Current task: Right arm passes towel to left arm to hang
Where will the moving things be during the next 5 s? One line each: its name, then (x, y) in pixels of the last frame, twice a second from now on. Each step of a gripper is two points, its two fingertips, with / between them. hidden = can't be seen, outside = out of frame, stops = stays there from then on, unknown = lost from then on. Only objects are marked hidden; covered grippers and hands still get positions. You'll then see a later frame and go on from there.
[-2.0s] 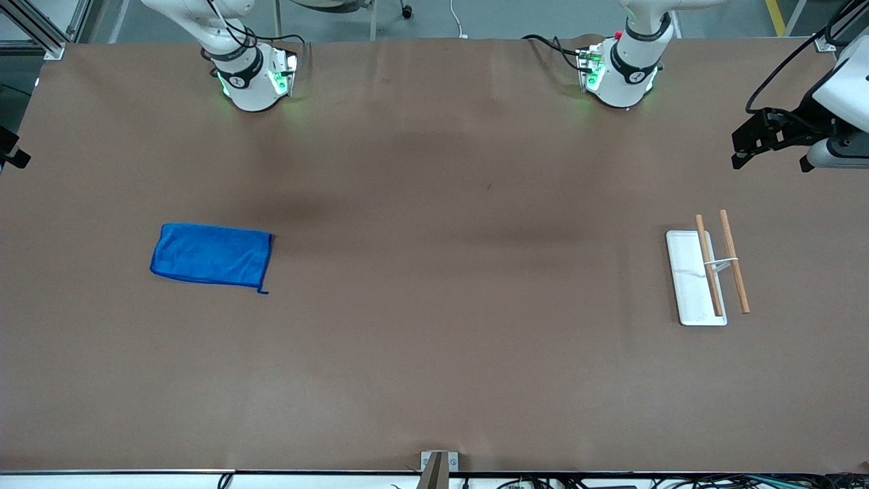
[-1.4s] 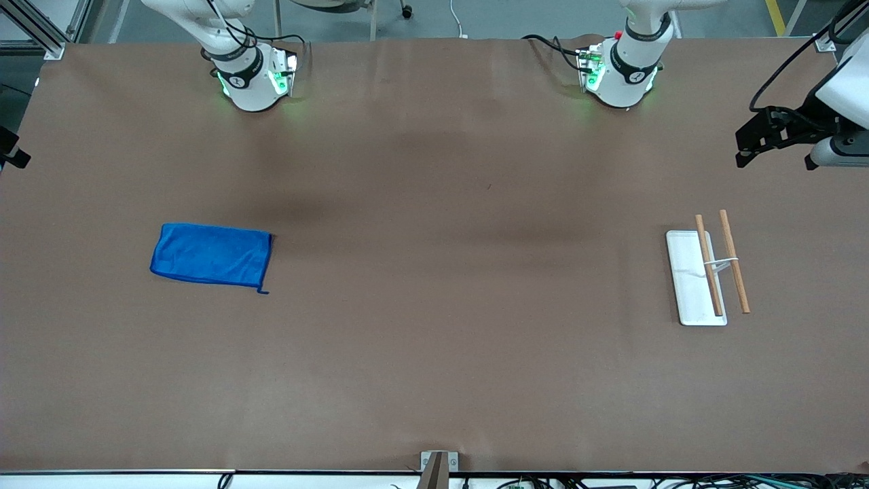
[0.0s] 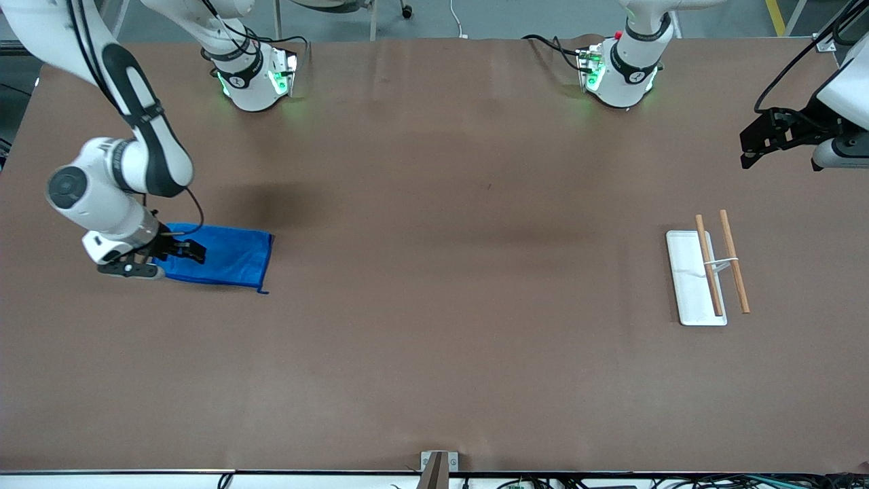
blue towel: (212, 255) (212, 255) (214, 255) (213, 255) (211, 254) (213, 253) (286, 250) (378, 235) (459, 206) (492, 177) (498, 168)
robot's left gripper: (745, 164)/(809, 167) (745, 164)/(809, 167) (745, 164)/(809, 166) (745, 164)/(809, 166) (745, 164)/(809, 166) (741, 163)/(805, 166) (719, 162)/(770, 171) (656, 192)/(693, 208) (596, 189)/(611, 208) (568, 182)/(563, 192) (563, 180)/(550, 180)
robot's right gripper: (165, 257)/(200, 260) (185, 257)/(217, 259) (193, 255)/(217, 257) (196, 257)/(212, 258) (201, 253)/(203, 253) (173, 252)/(175, 252) (256, 248)/(257, 247) (379, 233)/(381, 233) (454, 204)/(455, 204) (491, 169)/(492, 169) (496, 165)/(496, 164)

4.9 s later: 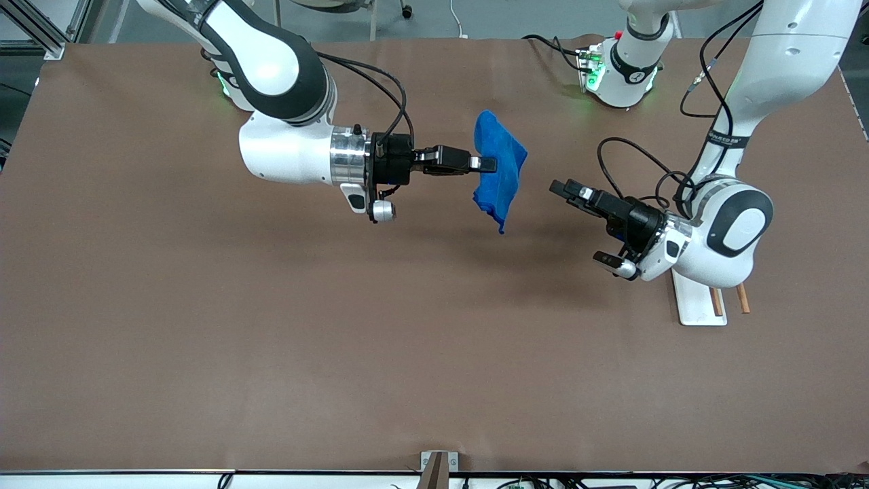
blue towel: (498, 168) (499, 168) (500, 169) (501, 170) (508, 176) (518, 186) (581, 215) (615, 226) (672, 228) (712, 256) (727, 258)
robot's left gripper: (566, 183)/(552, 184) (543, 170)/(528, 172) (526, 168)/(512, 172) (522, 173)/(508, 177) (522, 180)/(521, 181) (548, 188)/(547, 188) (576, 195)/(576, 195) (629, 210)/(630, 210) (683, 222)/(684, 221) (736, 238)/(737, 238) (767, 247)/(768, 246)
robot's right gripper: (496, 165)/(496, 164) (496, 165)/(496, 165) (496, 165)/(496, 165) (496, 165)/(496, 165) (496, 166)/(496, 166) (485, 177)/(490, 174) (396, 235)/(414, 223) (250, 274)/(280, 265) (131, 264)/(172, 267) (38, 204)/(85, 214) outside/(29, 168)

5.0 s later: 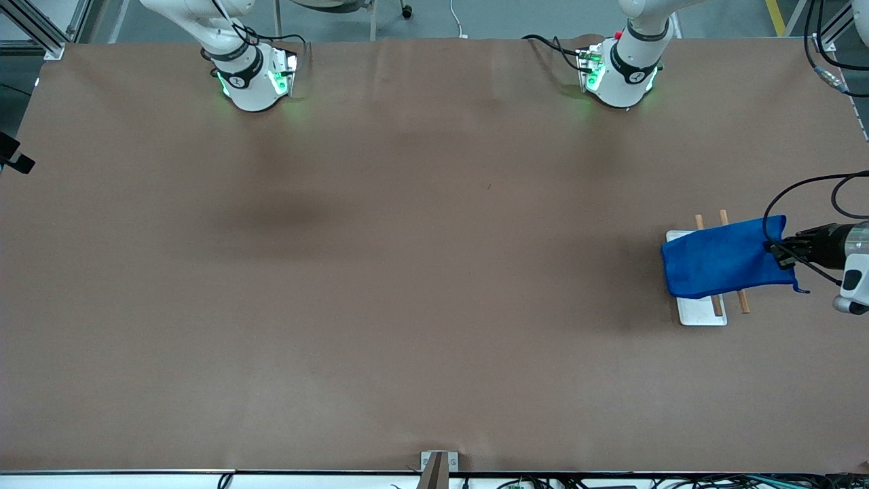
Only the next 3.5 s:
blue towel: (726, 258) (734, 257) (741, 257) (731, 260) (712, 261) (705, 261) stops
robot's left gripper: (766, 247)/(767, 246) (780, 245)/(781, 245) (792, 247)/(793, 247) (790, 251)/(798, 247) (799, 254)/(833, 244) (852, 249)/outside (838, 200)/outside (773, 180)/(840, 181)

